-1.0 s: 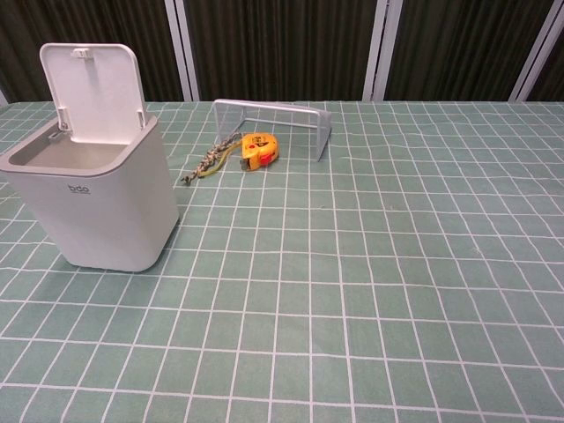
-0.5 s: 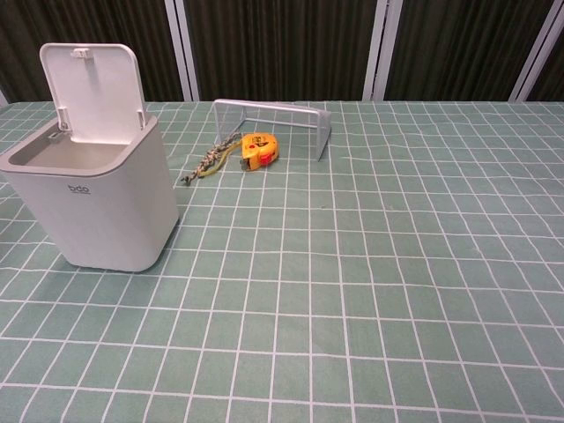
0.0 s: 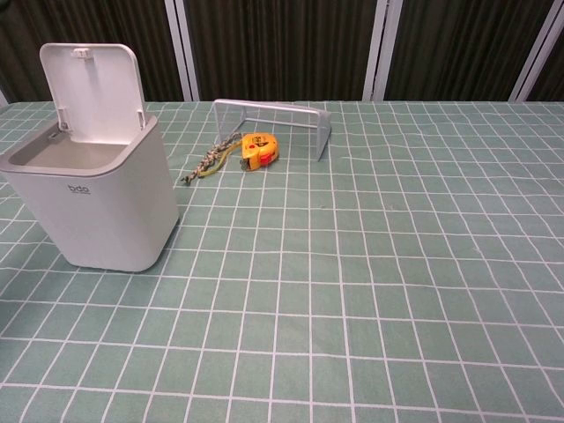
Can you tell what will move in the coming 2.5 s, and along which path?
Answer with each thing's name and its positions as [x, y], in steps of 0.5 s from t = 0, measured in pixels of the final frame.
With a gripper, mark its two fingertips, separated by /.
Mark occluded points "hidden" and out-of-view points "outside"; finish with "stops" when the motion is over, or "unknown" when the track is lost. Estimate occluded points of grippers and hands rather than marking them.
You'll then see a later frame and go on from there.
white trash bin lid: [95, 93] [95, 93] [85, 95] [79, 141] stops
black robot gripper: outside [78, 59]/[100, 41] [47, 70]/[71, 48] [14, 146]/[57, 143] [16, 157]/[63, 149] outside

